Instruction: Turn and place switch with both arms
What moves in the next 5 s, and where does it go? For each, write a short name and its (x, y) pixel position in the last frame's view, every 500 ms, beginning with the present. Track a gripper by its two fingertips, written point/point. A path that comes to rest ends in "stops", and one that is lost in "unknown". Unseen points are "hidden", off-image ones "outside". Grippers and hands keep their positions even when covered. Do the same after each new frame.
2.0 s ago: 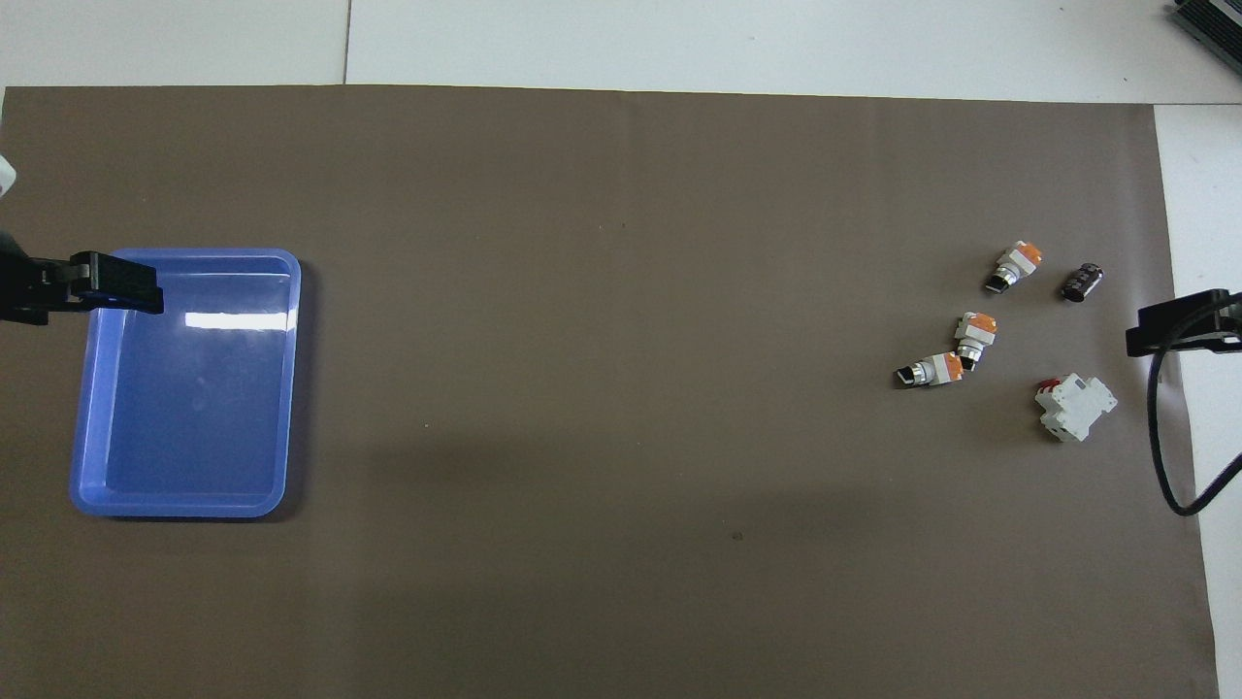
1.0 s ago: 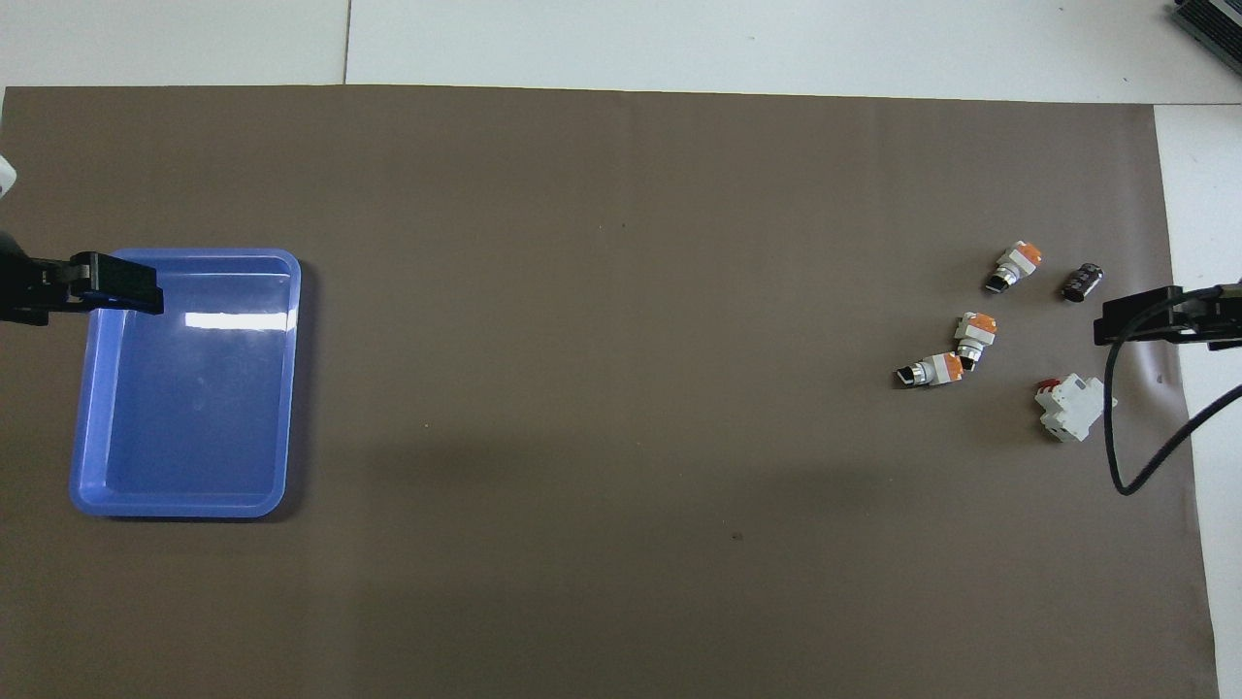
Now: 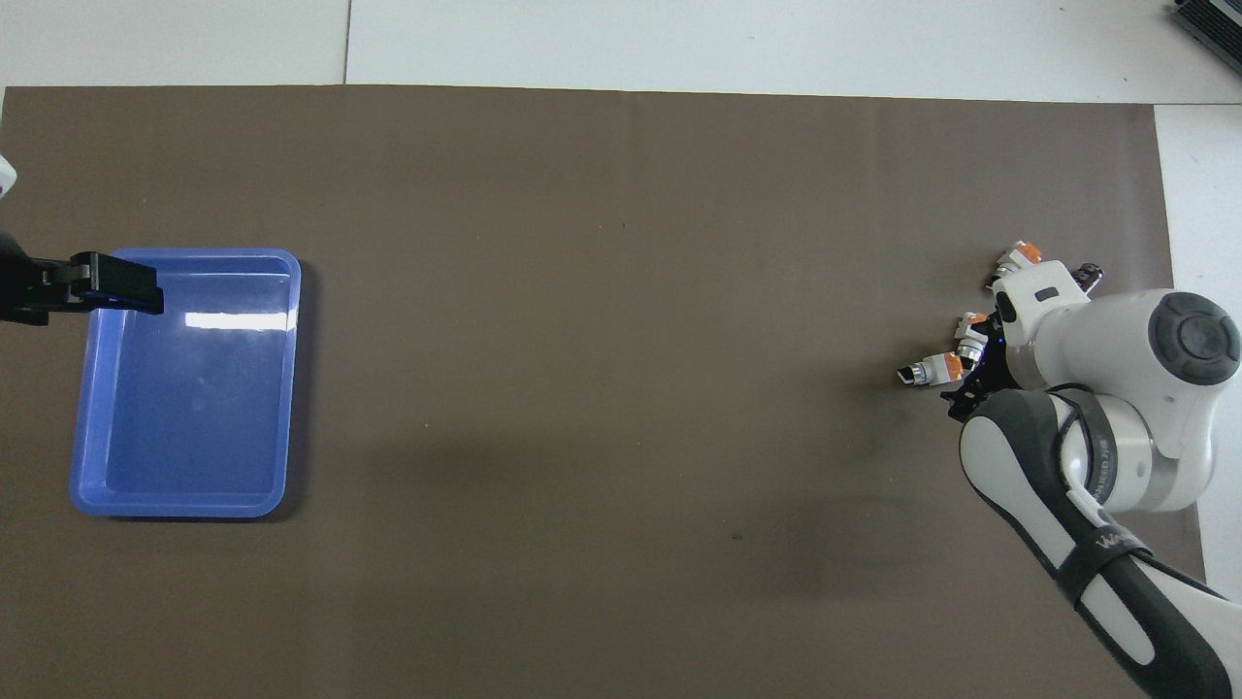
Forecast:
white and orange switch with black knob: (930, 371) (930, 371) (930, 371) (931, 359) (908, 352) (829, 311) (725, 304) (604, 315) (537, 329) (506, 310) (495, 290)
robot's left gripper: (152, 300)/(43, 311) (152, 300)/(43, 311) (152, 300)/(43, 311) (152, 300)/(43, 311) (152, 300)/(43, 311) (152, 300)/(43, 311) (152, 300)/(43, 311) (159, 302)/(51, 312) (167, 300)/(60, 310) (237, 282)/(156, 307) (342, 280)/(295, 311)
robot's right gripper: (973, 331)/(946, 394) (957, 332)/(942, 397) (948, 332)/(934, 393) (937, 343)/(929, 378) (912, 346)/(908, 374) (832, 294)/(830, 327) (717, 285)/(712, 320) (587, 292)/(576, 328) (541, 305)/(532, 342) (510, 295)/(500, 335) (506, 271)/(496, 311)

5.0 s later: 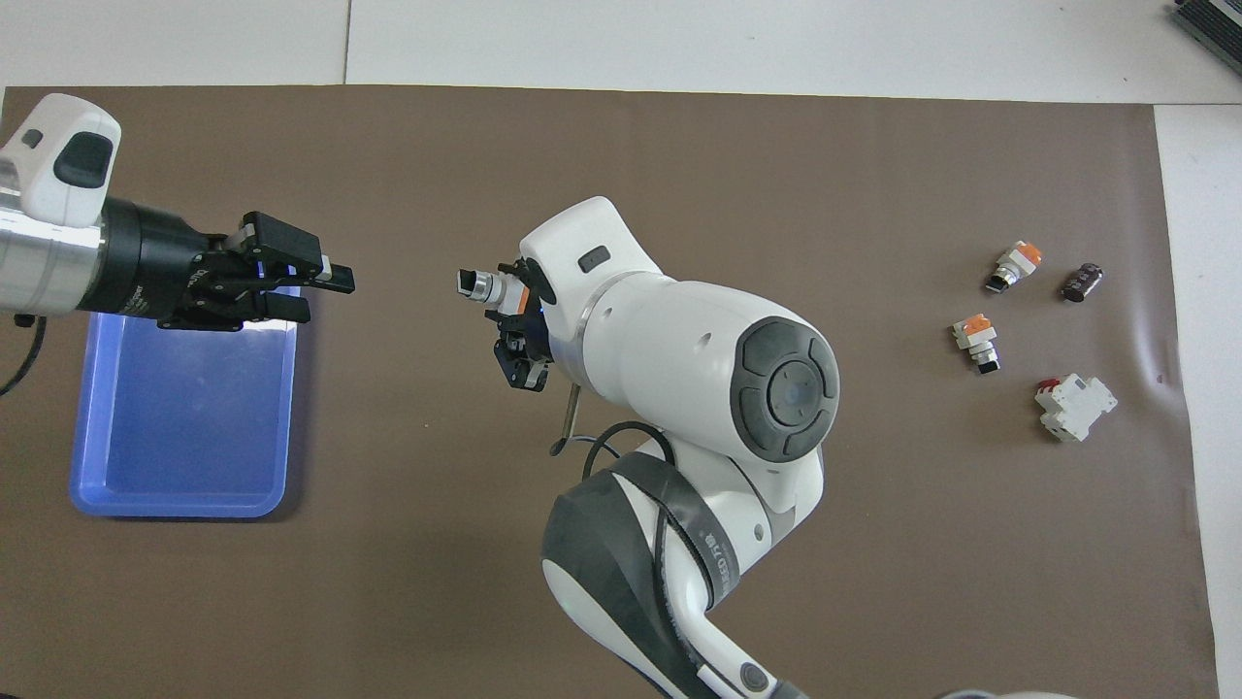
white and orange switch with black knob: (495, 289) (485, 280) (483, 280) (481, 280) (477, 280) (477, 283) (475, 284) (473, 283) (472, 279) (472, 271) (469, 266)
robot's left gripper: (345, 279)/(299, 310) (390, 251)/(367, 279) (418, 239)/(400, 265) (464, 250)/(447, 271) (445, 252)/(431, 270) (442, 266)/(435, 275) (447, 281)/(441, 288) (446, 280)/(441, 287) (445, 274)/(440, 282) (445, 259)/(441, 270) (443, 248)/(442, 259)
robot's right gripper: (506, 270)/(495, 310) (497, 259)/(485, 299) (494, 260)/(482, 300) (492, 259)/(480, 300) (490, 261)/(477, 301) (487, 263)/(474, 303) (485, 265)/(472, 305) (484, 264)/(471, 304) (483, 261)/(470, 301) (483, 252)/(470, 292) (482, 246)/(468, 285)

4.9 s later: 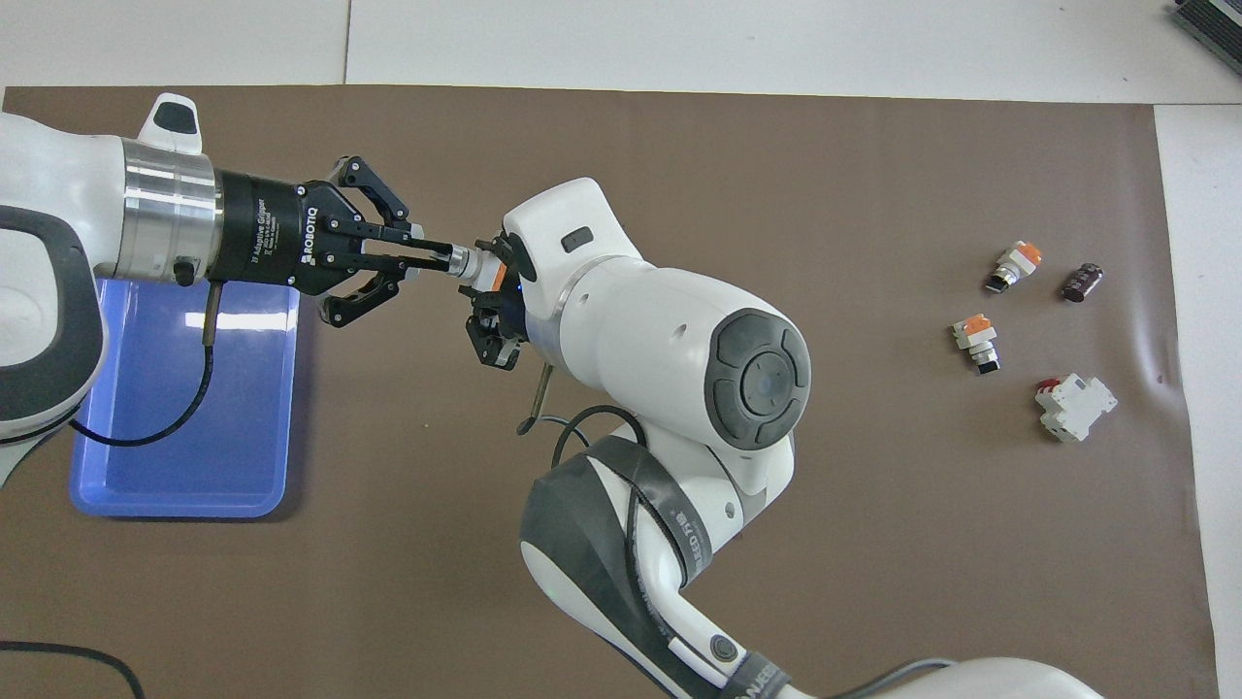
white and orange switch with black knob: (472, 264) (462, 272) (458, 272) (458, 272) (425, 243) (385, 249) (296, 283) (178, 336) (121, 360) (117, 386) (123, 392)
robot's left gripper: (443, 248)/(441, 260) (434, 255)/(435, 266) (431, 254)/(432, 264) (430, 252)/(431, 262) (383, 227)/(385, 237) (357, 232)/(359, 242) (267, 270)/(267, 280) (163, 326)/(158, 334) (81, 357)/(74, 363) (88, 383)/(81, 389) (99, 377)/(70, 399)
robot's right gripper: (482, 246)/(468, 285) (474, 255)/(460, 293) (471, 257)/(457, 295) (471, 255)/(456, 293) (484, 219)/(452, 294) (566, 177)/(522, 263) (813, 131)/(754, 203) (1033, 161)/(947, 203) (1222, 257)/(1119, 264) outside/(1161, 320) outside/(1182, 326)

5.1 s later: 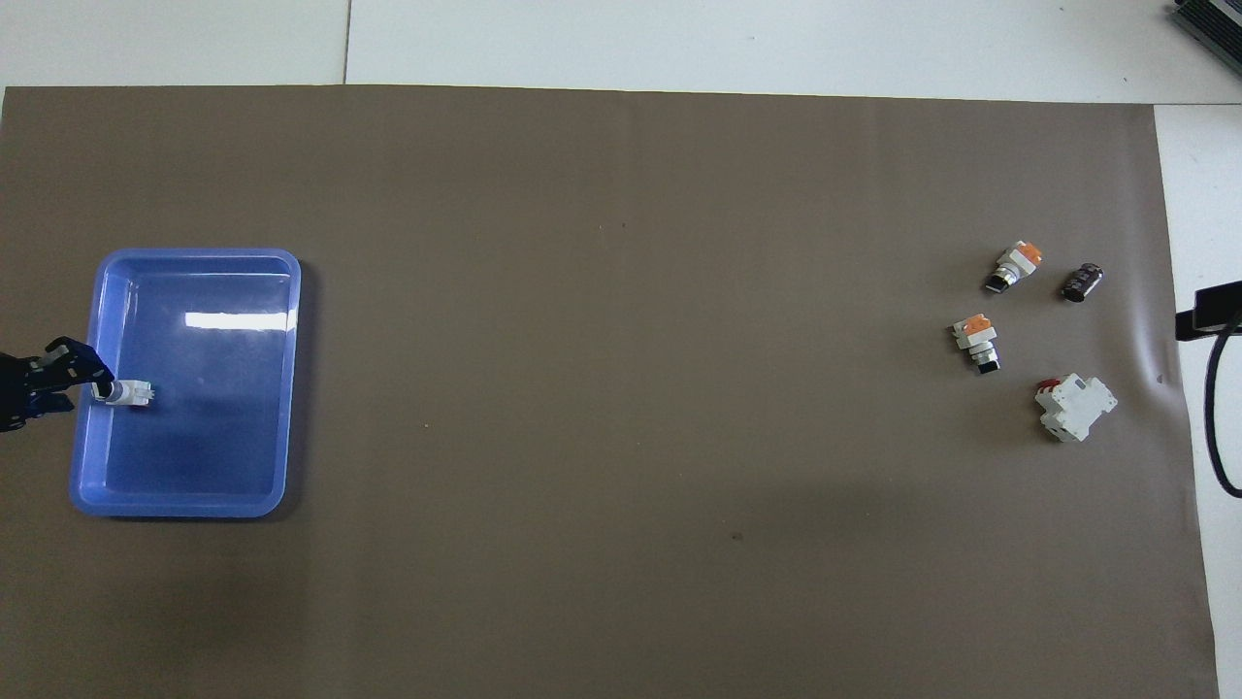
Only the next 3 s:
robot's left gripper: (102, 373)/(64, 400) (134, 308)/(85, 332) (200, 277)/(136, 285) (143, 282)/(75, 286) (39, 300)/outside (119, 300)/(16, 300) (122, 276)/(18, 277)
robot's right gripper: outside/(1187, 327) outside/(1170, 333) outside/(1154, 330) stops

